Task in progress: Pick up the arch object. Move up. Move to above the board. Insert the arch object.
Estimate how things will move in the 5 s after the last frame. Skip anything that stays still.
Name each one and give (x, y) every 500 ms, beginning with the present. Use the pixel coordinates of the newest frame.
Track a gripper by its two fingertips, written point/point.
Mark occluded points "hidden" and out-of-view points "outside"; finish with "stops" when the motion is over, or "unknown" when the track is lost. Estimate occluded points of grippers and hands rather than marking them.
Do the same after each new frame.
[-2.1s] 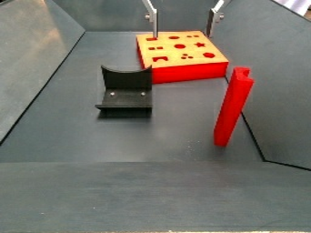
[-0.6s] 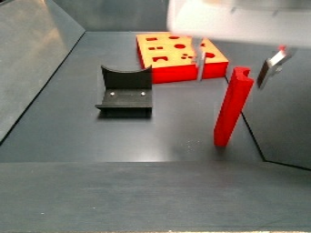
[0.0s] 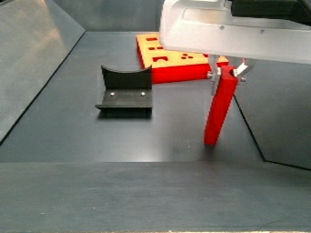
red arch peg: (220, 104) (221, 104) (224, 99) (239, 80) (270, 55) (287, 28) (293, 0) (243, 0) (214, 0) hidden hidden
gripper: (210, 92)/(232, 95) (210, 92)/(233, 95) (214, 89)/(236, 92) (221, 64)/(246, 67) (258, 34)/(290, 35) outside outside outside outside outside outside

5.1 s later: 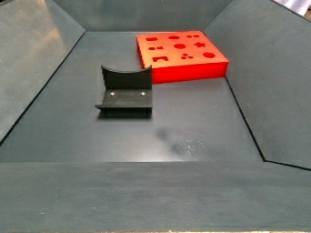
red arch peg: hidden hidden (165, 0) (163, 0) (162, 4) (161, 13) (159, 21) (160, 24) (160, 27) (160, 33) (160, 39)
gripper: outside outside outside outside outside outside (155, 6)/(157, 10) (154, 12)/(156, 16) (157, 10)/(160, 14) (157, 12)/(160, 16) (156, 21)/(159, 26)

